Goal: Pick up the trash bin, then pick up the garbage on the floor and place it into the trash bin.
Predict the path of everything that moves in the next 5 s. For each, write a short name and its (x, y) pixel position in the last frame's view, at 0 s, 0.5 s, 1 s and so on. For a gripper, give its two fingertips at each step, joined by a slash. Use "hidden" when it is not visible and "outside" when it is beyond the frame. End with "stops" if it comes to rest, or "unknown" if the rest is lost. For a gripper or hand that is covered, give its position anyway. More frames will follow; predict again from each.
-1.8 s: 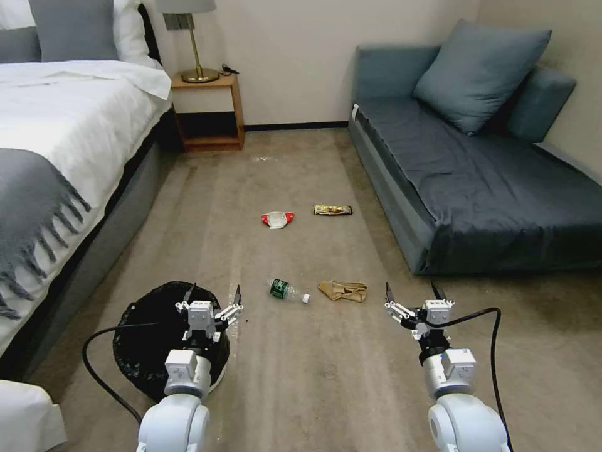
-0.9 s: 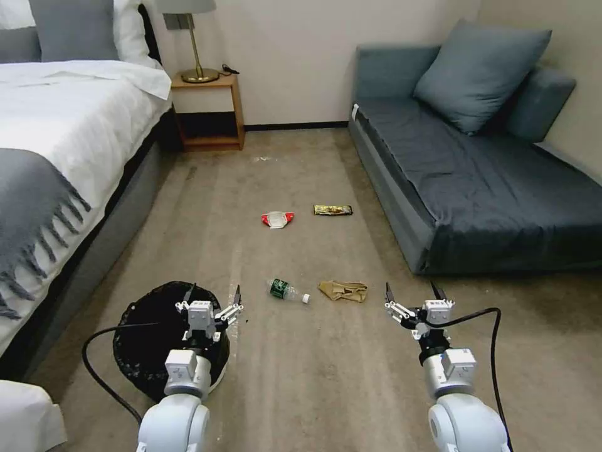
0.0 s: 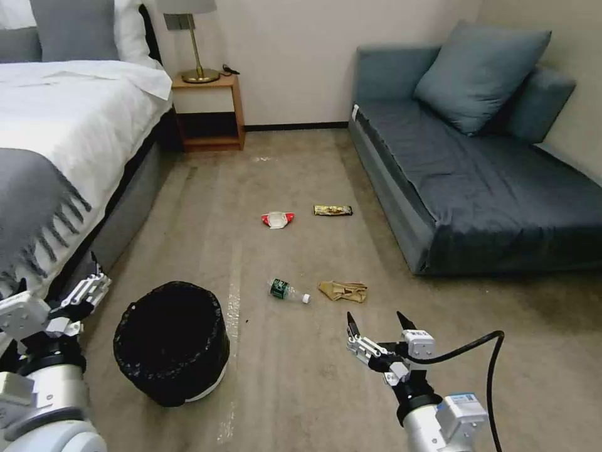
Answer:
trash bin with black liner: (171, 344) (171, 344) (170, 345) (166, 349) (163, 352) (170, 349) (177, 347) (169, 346) (154, 341) (148, 338) (148, 339)
robot's left gripper: (26, 281)/(92, 254) (39, 290)/(102, 272) (52, 327)/(106, 309) (83, 353)/(130, 336) (112, 358)/(147, 342) (128, 352)/(141, 346) (135, 351)/(139, 348) (121, 336)/(124, 335) (103, 323)/(106, 322) (97, 319)/(101, 318) (101, 323)/(104, 322)
robot's right gripper: (399, 314)/(350, 314) (403, 314)/(354, 313) (406, 314)/(357, 312) (412, 315)/(362, 313) (417, 317)/(367, 314) (419, 315)/(369, 310) (423, 316)/(372, 310) (420, 315)/(370, 308) (414, 316)/(365, 310) (406, 316)/(358, 311) (405, 314)/(357, 310)

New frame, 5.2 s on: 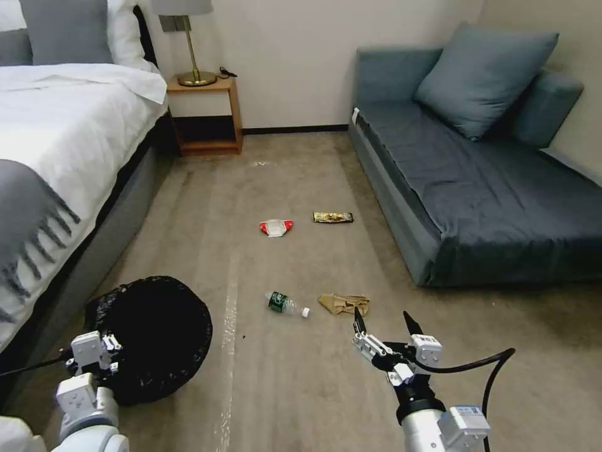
trash bin with black liner: (149, 340) (149, 342) (146, 341) (143, 342) (141, 338) (139, 340) (137, 343) (134, 347) (138, 357) (140, 361) (145, 360)
plastic bottle with green label: (286, 305) (286, 319) (284, 340) (283, 358) (282, 378) (282, 383) (282, 383) (282, 383) (283, 385) (287, 382) (256, 358)
crumpled brown paper: (344, 304) (346, 318) (348, 338) (350, 357) (353, 376) hidden hidden hidden (354, 381) stops
red and white wrapper: (276, 227) (276, 235) (274, 248) (272, 257) (271, 269) stops
gold snack wrapper: (333, 218) (335, 225) (336, 235) (336, 245) (337, 255) stops
robot's left gripper: (101, 323)/(104, 322) (102, 324)/(106, 323) (98, 325)/(101, 324) (94, 327)/(97, 326) (91, 326)/(94, 325) (87, 326)/(90, 325) (85, 329)/(88, 328) (85, 333)/(88, 332) (92, 346)/(95, 345) (94, 349)/(97, 348) (101, 349)/(105, 348)
robot's right gripper: (405, 314)/(357, 310) (405, 317)/(357, 313) (402, 320)/(355, 316) (403, 322)/(355, 318) (399, 324)/(353, 324) (378, 308)/(342, 322) (346, 306)/(321, 326) (288, 347)/(263, 373) (292, 363)/(270, 391) (290, 370)/(278, 386) (281, 350)/(274, 357)

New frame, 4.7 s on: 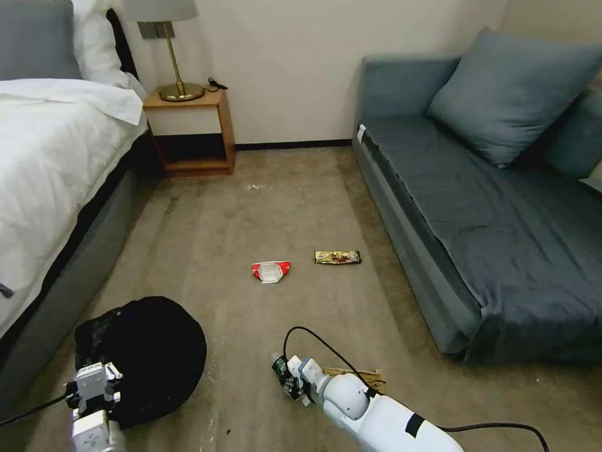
trash bin with black liner: (141, 362) (147, 360) (153, 358) (174, 346) (176, 346) (180, 349) (186, 351) stops
plastic bottle with green label: (290, 379) (233, 344) (176, 309) (178, 321) (184, 327) (182, 344) (177, 363) stops
crumpled brown paper: (354, 381) (354, 381) (354, 381) (354, 381) (354, 381) (354, 381) (354, 381) (354, 381) (354, 382) (351, 383) (320, 357)
robot's left gripper: (96, 349)/(99, 348) (109, 348)/(112, 347) (133, 337)/(136, 337) (130, 332)/(133, 331) (132, 331)/(135, 330) (132, 333)/(135, 332) (143, 336)/(146, 335) (146, 338)/(149, 337) (144, 338)/(147, 337) (141, 337)/(144, 337) (147, 341)/(150, 340)
robot's right gripper: (290, 370)/(281, 380) (254, 322)/(246, 328) (174, 307)/(162, 313) (180, 328)/(168, 334) (200, 321)/(176, 337) (234, 317)/(200, 342) (317, 336)/(292, 362) (363, 357)/(339, 380) (365, 369)/(347, 385) (349, 373)/(345, 377) (319, 352)/(319, 352)

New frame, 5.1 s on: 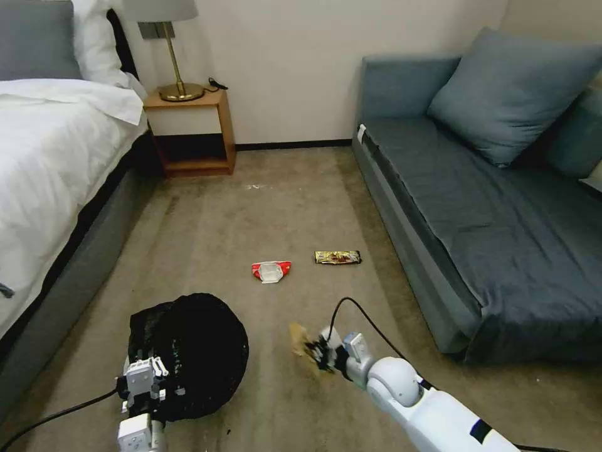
trash bin with black liner: (188, 356) (190, 353) (193, 349) (193, 345) (179, 346) (166, 350) (158, 353) (155, 356) (155, 358) stops
plastic bottle with green label: (177, 366) (180, 363) (183, 359) (182, 345) (169, 347) (156, 350) (147, 353) (145, 356) (144, 358) (144, 360) (142, 363)
crumpled brown paper: (312, 350) (259, 338) (205, 326) (190, 350) (167, 357) (154, 361) (146, 364) (144, 366) (143, 368) (144, 371) (142, 374)
red and white wrapper: (271, 271) (271, 271) (271, 271) (271, 271) (271, 271) (271, 271) (271, 271) (272, 272) (271, 276) (271, 283) (270, 294)
gold snack wrapper: (338, 257) (338, 257) (338, 257) (338, 257) (338, 257) (338, 257) (338, 257) (338, 258) (339, 262) (340, 268) (341, 278)
robot's left gripper: (147, 341)/(150, 340) (152, 339)/(155, 338) (154, 333)/(157, 332) (155, 331)/(158, 330) (134, 330)/(138, 329) (120, 336)/(123, 335) (114, 339)/(117, 339) (110, 342)/(113, 341) (113, 344)/(116, 344) (113, 347)/(117, 346) (110, 350)/(114, 349)
robot's right gripper: (301, 339)/(301, 340) (222, 321)/(222, 321) (210, 323)/(209, 323) (222, 338)/(205, 354) (259, 305)/(228, 327) (317, 301)/(287, 313) (347, 310)/(316, 320) (346, 307)/(315, 316) (353, 308)/(322, 318) stops

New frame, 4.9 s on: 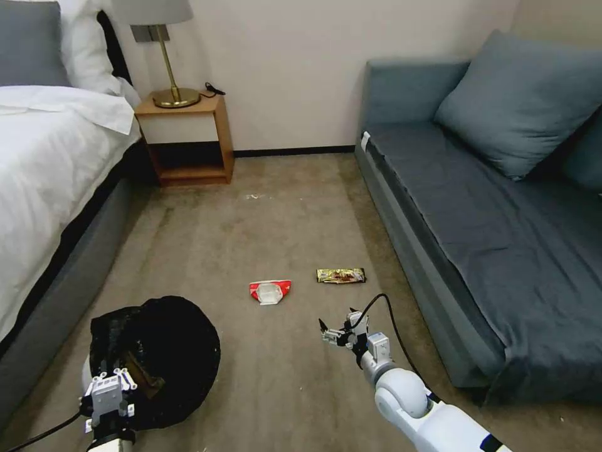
red and white wrapper: (270, 291) (269, 304) (268, 322) (266, 342) (266, 354) (265, 365) (266, 365) (266, 364) (269, 363) (274, 350) (241, 294)
gold snack wrapper: (340, 276) (343, 287) (346, 303) (348, 320) (351, 332) (353, 343) (353, 343) (353, 343) (353, 343) hidden (353, 343)
robot's right gripper: (351, 309)/(320, 319) (345, 309)/(315, 321) (336, 301)/(306, 317) (326, 302)/(298, 321) (312, 304)/(288, 328) (276, 306)/(264, 339) (268, 322)/(260, 355) (274, 341)/(270, 373) (278, 356)/(276, 368) (280, 352)/(280, 353) (240, 299)/(240, 299)

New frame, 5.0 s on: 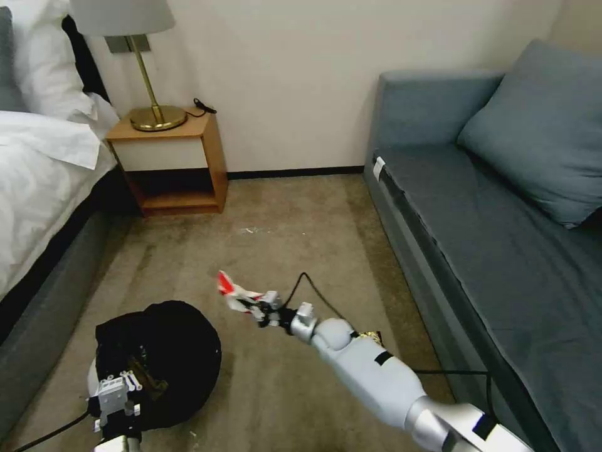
trash bin with black liner: (156, 365) (159, 360) stops
plastic bottle with green label: (146, 365) (149, 359) (152, 354) (155, 353) (155, 353) (155, 353) (155, 353) hidden hidden hidden hidden
crumpled brown paper: (147, 379) (150, 372) stops
red and white wrapper: (241, 294) (214, 316) (192, 335) (183, 349) (180, 354) stops
robot's left gripper: (117, 354)/(120, 353) (116, 345)/(120, 344) (118, 342)/(122, 341) (121, 342)/(124, 341) (120, 344)/(123, 343) (119, 343)/(123, 342) (124, 342)/(127, 341) (120, 344)/(123, 343) stops
robot's right gripper: (240, 299)/(240, 299) (181, 348)/(181, 349) (195, 337)/(192, 343) (205, 331)/(189, 360) (229, 327)/(210, 367) (309, 324)/(298, 358) (349, 336)/(340, 368) (357, 329)/(347, 359) (360, 328)/(350, 357) (358, 332)/(351, 348) (354, 340)/(354, 342)

